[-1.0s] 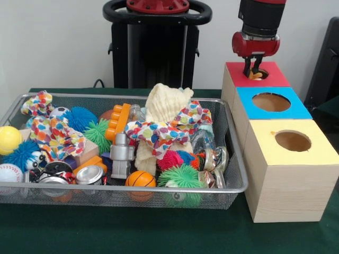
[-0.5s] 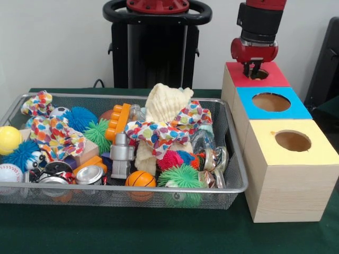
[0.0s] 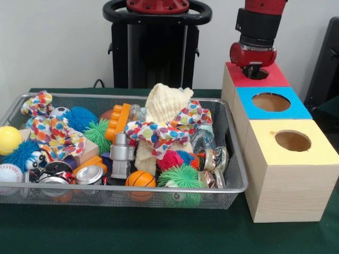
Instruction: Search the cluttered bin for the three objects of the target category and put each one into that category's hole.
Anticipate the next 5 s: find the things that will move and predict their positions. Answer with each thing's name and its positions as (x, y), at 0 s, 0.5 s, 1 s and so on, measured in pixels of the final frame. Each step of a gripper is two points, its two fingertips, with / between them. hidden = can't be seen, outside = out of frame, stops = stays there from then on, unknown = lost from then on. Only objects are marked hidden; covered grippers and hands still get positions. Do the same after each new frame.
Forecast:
gripper: (244, 91)/(244, 91) (248, 92)/(243, 92) (252, 92)/(241, 92) (253, 91)/(242, 92) (255, 85)/(243, 87) (256, 77)/(245, 78) (245, 77)/(245, 77) (246, 74)/(246, 74) (253, 68)/(253, 68) (249, 73)/(249, 73) (248, 74)/(248, 74)

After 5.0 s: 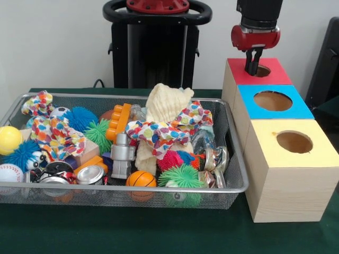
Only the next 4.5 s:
gripper: (248, 74)/(248, 74) (248, 75)/(248, 75) (246, 79)/(246, 79) (246, 80)/(246, 80) (247, 80)/(247, 80) (258, 77)/(258, 77) (260, 72)/(260, 72) (253, 43)/(253, 43) (233, 31)/(233, 31) (172, 48)/(172, 48)

